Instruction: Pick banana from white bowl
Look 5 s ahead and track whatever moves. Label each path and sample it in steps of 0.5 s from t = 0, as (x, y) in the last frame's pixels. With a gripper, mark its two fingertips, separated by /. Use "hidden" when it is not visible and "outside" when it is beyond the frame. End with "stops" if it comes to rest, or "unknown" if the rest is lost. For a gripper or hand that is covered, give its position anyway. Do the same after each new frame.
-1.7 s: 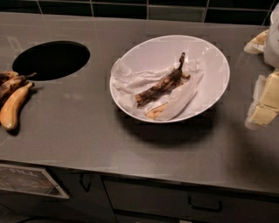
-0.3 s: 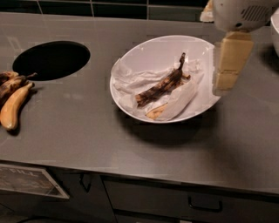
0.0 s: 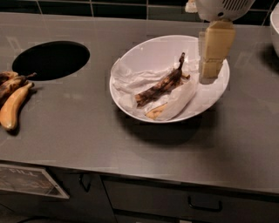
robot gripper: (207, 81)/(189, 10) (200, 80)/(184, 8) (187, 80)/(170, 14) (177, 82)/(158, 23) (178, 84)/(161, 30) (173, 84)/(156, 29) (166, 87)/(150, 36) (162, 89)/(147, 41) (160, 90)/(145, 43) (159, 89)/(149, 49) (160, 91)/(151, 53)

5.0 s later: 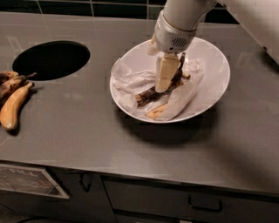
robot gripper: (160, 91)/(151, 53) (160, 91)/(153, 62) (160, 91)/(154, 67) (160, 92)/(154, 71) (160, 92)/(155, 72) (161, 94)/(155, 74) (161, 95)/(156, 75) (162, 96)/(156, 78) (162, 98)/(156, 80) (161, 99)/(156, 82) (161, 97)/(157, 83)

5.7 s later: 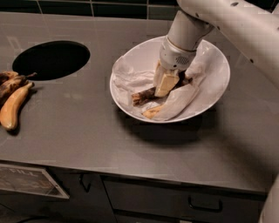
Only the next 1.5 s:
overripe brown banana: (161, 88) (158, 85) (155, 81) (153, 79)
robot gripper: (160, 95)/(157, 85) (157, 91)/(155, 82) (155, 88)/(152, 78) (154, 85)/(151, 75)

